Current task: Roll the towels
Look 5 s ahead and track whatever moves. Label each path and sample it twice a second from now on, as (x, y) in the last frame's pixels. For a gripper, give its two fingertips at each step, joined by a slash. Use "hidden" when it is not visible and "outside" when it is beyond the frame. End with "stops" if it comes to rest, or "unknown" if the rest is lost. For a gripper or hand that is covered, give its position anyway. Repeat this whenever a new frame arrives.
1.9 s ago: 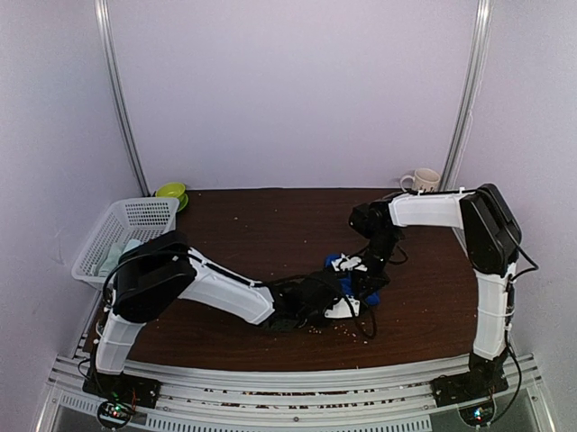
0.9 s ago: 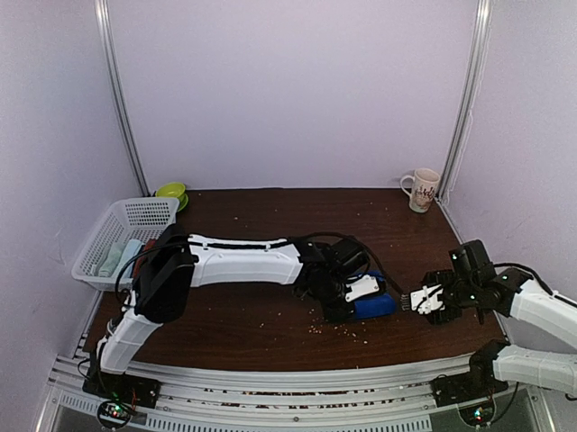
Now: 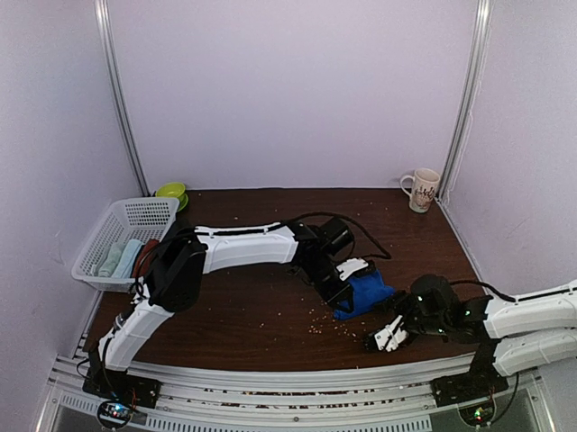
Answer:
dark blue towel: (361, 293) (359, 293) (359, 291) (355, 287) (356, 287) (356, 288) (356, 292) (358, 297) (375, 306) (382, 306) (382, 299)
robot's left gripper: (349, 311)/(350, 312) (348, 311)/(350, 312) (341, 307)/(348, 316) (296, 279)/(310, 305) (302, 275)/(314, 309) (324, 289)/(327, 321) (341, 289)/(342, 315) (338, 307)/(338, 309) (356, 318)/(357, 322) (367, 320)/(369, 323) (368, 315)/(370, 317)
robot's right gripper: (381, 330)/(373, 305) (367, 311)/(362, 289) (365, 303)/(364, 299) (363, 299)/(362, 294) (358, 296)/(357, 293) (357, 298)/(356, 295) (357, 305)/(356, 303) (357, 311)/(356, 308) (385, 289)/(380, 265) (417, 287)/(420, 252) (422, 265)/(441, 243)

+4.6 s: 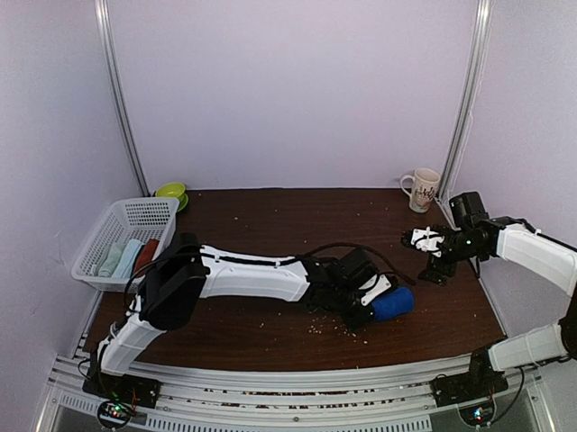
dark blue towel: (384, 306) (381, 297) (378, 287) (374, 277) (373, 273) (373, 272) (371, 271) (368, 271) (365, 271) (370, 252) (378, 224)
robot's left gripper: (367, 320)/(369, 323) (368, 313)/(371, 315) (370, 302)/(373, 302) (370, 290)/(373, 289) (371, 287)/(374, 285) (374, 285)/(376, 283) (371, 286)/(373, 284) (368, 285)/(370, 282) (363, 289)/(366, 284) (340, 300)/(348, 293) (296, 232)/(329, 233)
robot's right gripper: (419, 276)/(427, 243) (418, 266)/(437, 248) (407, 256)/(425, 249) (395, 269)/(409, 276) (396, 259)/(412, 270) (384, 259)/(397, 271) (365, 260)/(377, 271) (361, 264)/(369, 271) (360, 268)/(362, 270) (366, 252)/(368, 254) (380, 211)/(381, 211)

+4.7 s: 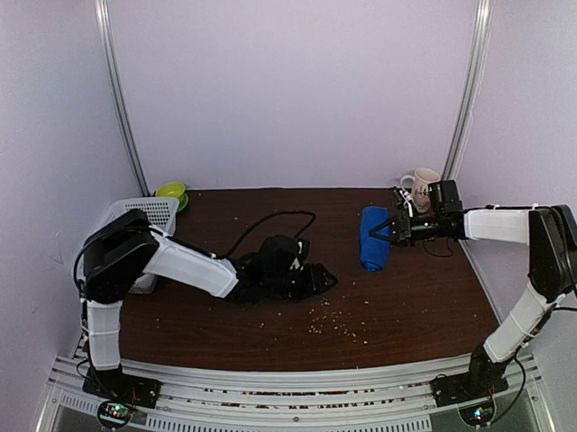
dark blue towel: (374, 239) (381, 214) (364, 231) (363, 229) (363, 227) (365, 225) (357, 222) (254, 194) (137, 190) (133, 219) (144, 239)
robot's left gripper: (321, 287)/(336, 281) (305, 217)/(336, 230) (353, 225)/(371, 254) (362, 237)/(374, 256) (361, 230)/(378, 245) (364, 228)/(379, 239) (366, 234)/(369, 236) (277, 217)/(282, 219) (129, 198)/(135, 199) (117, 230)/(122, 231) (147, 247)/(151, 247)
robot's right gripper: (371, 233)/(373, 235) (378, 209)/(379, 207) (362, 230)/(360, 226) (357, 226)/(358, 222) (358, 222)/(360, 218) (360, 218)/(363, 215) (359, 221)/(369, 211) (369, 209)/(391, 195) stops

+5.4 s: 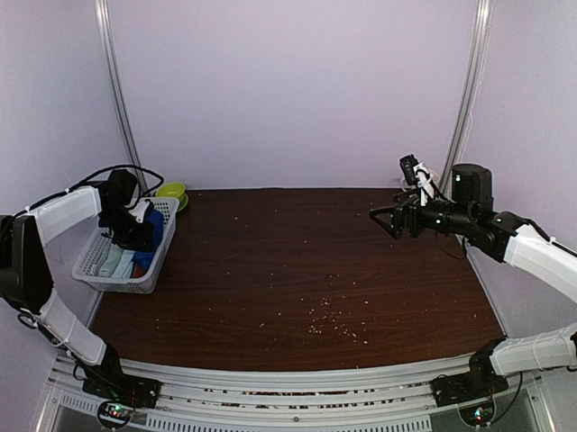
dark blue towel: (148, 239) (142, 248) (140, 253) (140, 255) (138, 255) (137, 255) (136, 256) (135, 256) (133, 256) stops
robot's left gripper: (148, 250)/(152, 250) (138, 258)/(143, 258) (141, 266)/(146, 266) (136, 267)/(151, 266) (122, 260)/(149, 260) (113, 254)/(145, 255) (115, 256)/(144, 256) (116, 253)/(133, 254) (113, 259)/(129, 262) (108, 264)/(124, 267) (107, 266)/(125, 269)

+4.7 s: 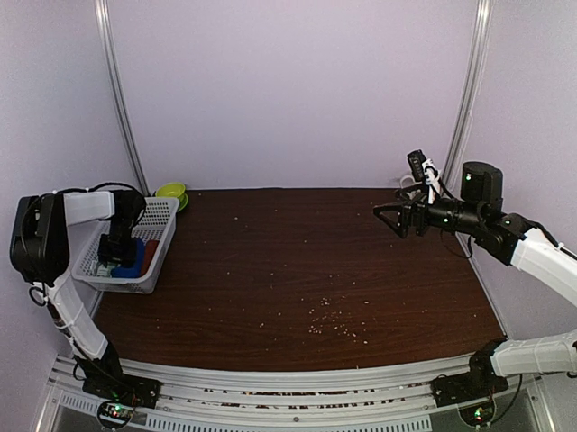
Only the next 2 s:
robot's left gripper: (109, 267)/(124, 270) (105, 263)/(125, 265) (102, 253)/(124, 254) (95, 230)/(128, 229) (147, 203)/(181, 207)
robot's right gripper: (375, 210)/(395, 194) (375, 210)/(395, 194) (375, 210)/(394, 194) (381, 205)/(404, 192) (414, 207)/(443, 199)

